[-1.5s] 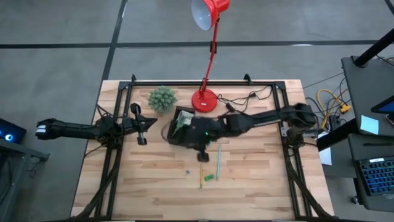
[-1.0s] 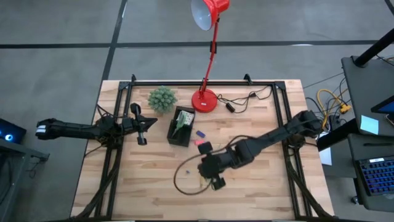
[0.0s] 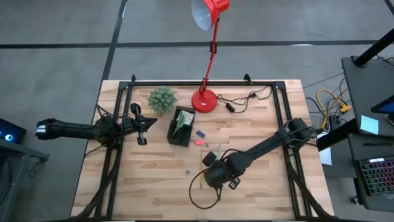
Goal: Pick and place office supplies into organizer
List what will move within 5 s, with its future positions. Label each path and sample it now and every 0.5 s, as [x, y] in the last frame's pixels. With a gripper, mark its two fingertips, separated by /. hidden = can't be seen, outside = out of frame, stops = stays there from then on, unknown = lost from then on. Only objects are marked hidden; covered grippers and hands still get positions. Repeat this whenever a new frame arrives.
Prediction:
teal pen: [219, 162] [219, 162] [219, 162] [219, 162] [219, 162] [219, 162] [217, 163] [216, 163] [213, 163] [210, 163] [206, 163]
right gripper: [215, 186]/[207, 179] [213, 185]/[207, 179] [210, 184]/[207, 178] [210, 182]/[208, 178] [211, 179]/[208, 178] [212, 176]/[207, 175] [211, 175]/[206, 174] [209, 174]/[206, 173] [206, 173]/[204, 172] [204, 171]/[202, 170] [201, 170]/[200, 169]

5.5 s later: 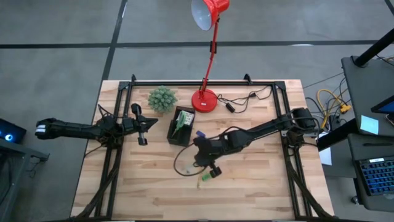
teal pen: [195, 163] [180, 140] [181, 133] [179, 129] [176, 128] [174, 129] [174, 131] stops
right gripper: [195, 165]/[193, 163] [182, 141]/[182, 139] [181, 134]/[181, 132] [179, 130]/[179, 128] [175, 129]/[176, 127] [172, 129]/[173, 128] [172, 132]/[173, 130] [172, 132]/[173, 130] [172, 133]/[173, 130] [173, 138]/[174, 128] [173, 146]/[173, 135]

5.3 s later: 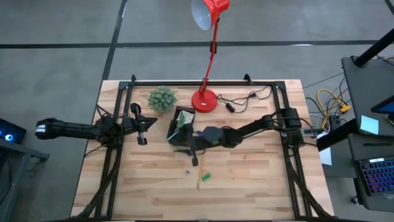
right gripper: [174, 151]/[172, 139] [189, 168]/[186, 157] [201, 185]/[196, 173] [200, 184]/[197, 173] [198, 181]/[197, 174] [197, 181]/[191, 180] [199, 180]/[191, 179] [201, 176]/[190, 174] [201, 173]/[189, 169] stops

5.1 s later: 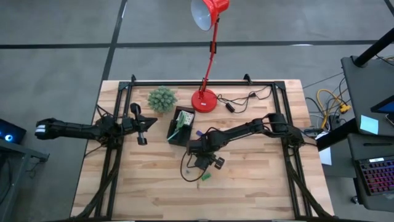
yellow pencil: [201, 170] [197, 169] [195, 168] [193, 166] [190, 163] [182, 160] [175, 157] [172, 148] [177, 138] [181, 133] [176, 133]
right gripper: [200, 171]/[187, 166] [194, 169]/[187, 166] [190, 168]/[186, 167] [187, 167]/[184, 166] [185, 166]/[183, 165] [180, 163]/[178, 161] [175, 159]/[174, 157] [172, 149]/[171, 148] [177, 140]/[177, 138] [181, 135]/[182, 134] [175, 134]/[176, 132]

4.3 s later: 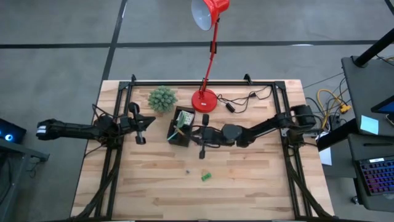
yellow pencil: [183, 134] [177, 132] [175, 133] [176, 131] [175, 130] [175, 132] [174, 134] [173, 132] [171, 131] [171, 131] [174, 139]
right gripper: [184, 136]/[184, 134] [177, 134]/[178, 132] [174, 134]/[175, 133] [175, 132]/[176, 130] [174, 132]/[175, 130] [174, 133]/[174, 131] [173, 134]/[173, 132] [173, 134]/[174, 132] [173, 133]/[173, 132] [172, 133]/[173, 131] [172, 136]/[175, 128]

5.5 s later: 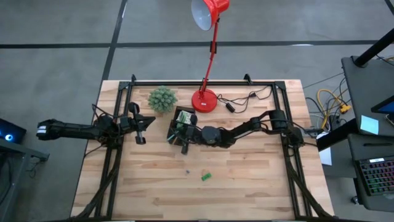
right gripper: [172, 137]/[175, 126] [173, 142]/[175, 131] [182, 150]/[183, 142] [194, 165]/[193, 157] [203, 178]/[199, 170] [208, 180]/[203, 171] stops

